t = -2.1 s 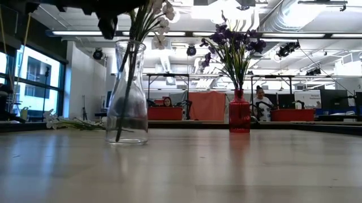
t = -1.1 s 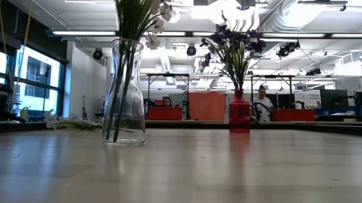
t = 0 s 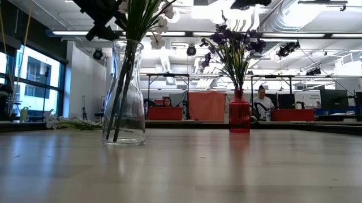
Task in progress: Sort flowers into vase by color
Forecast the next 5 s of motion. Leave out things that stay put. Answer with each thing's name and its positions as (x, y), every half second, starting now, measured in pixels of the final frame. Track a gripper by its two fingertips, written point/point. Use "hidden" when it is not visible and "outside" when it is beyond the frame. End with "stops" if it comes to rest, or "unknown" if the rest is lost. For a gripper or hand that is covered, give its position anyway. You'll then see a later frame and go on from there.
white flower bunch: (72, 122) (72, 122) (72, 122) (72, 122) (72, 122) (72, 122) (72, 122) (72, 122) (74, 122) (84, 120) (102, 42)
robot's left gripper: (124, 43)/(132, 36) (124, 57)/(133, 50) (109, 75)/(120, 71) (102, 86)/(114, 82) (97, 90)/(110, 86) (90, 118)/(105, 111) (83, 131)/(98, 126) (99, 122)/(111, 117) (96, 135)/(108, 131) (101, 130)/(101, 130) (113, 68)/(113, 68)
robot's right gripper: outside/(231, 8) (248, 12)/(255, 29) (255, 26)/(268, 37) (267, 55)/(283, 61) (273, 59)/(291, 63) (269, 64)/(292, 66) (270, 68)/(289, 68) (267, 68)/(285, 68) (263, 67)/(282, 69) (263, 65)/(281, 69) (250, 59)/(266, 67)

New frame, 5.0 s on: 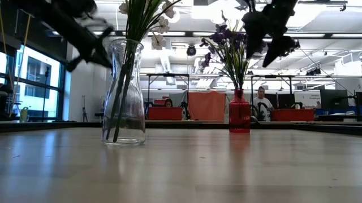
white flower bunch: (102, 42) hidden hidden hidden (121, 12) (117, 24) (116, 31) (116, 34) stops
robot's left gripper: (113, 68)/(113, 68) outside outside outside outside outside outside outside outside (89, 17)/(89, 17) (99, 42)/(99, 42)
robot's right gripper: (250, 59)/(266, 67) (223, 27)/(237, 47) outside outside outside outside outside outside outside outside outside

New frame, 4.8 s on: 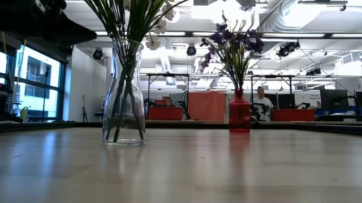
robot's left gripper: (98, 37)/(98, 37) (97, 52)/(97, 52) (97, 53)/(97, 53) (97, 53)/(97, 53) (97, 53)/(97, 53) (97, 53)/(97, 53) (97, 53)/(97, 53) (95, 45)/(95, 45) (95, 47)/(95, 47) stops
robot's right gripper: outside outside outside (299, 11)/(299, 11) (299, 26)/(299, 26) (292, 32)/(292, 32) (291, 43)/(291, 43) stops

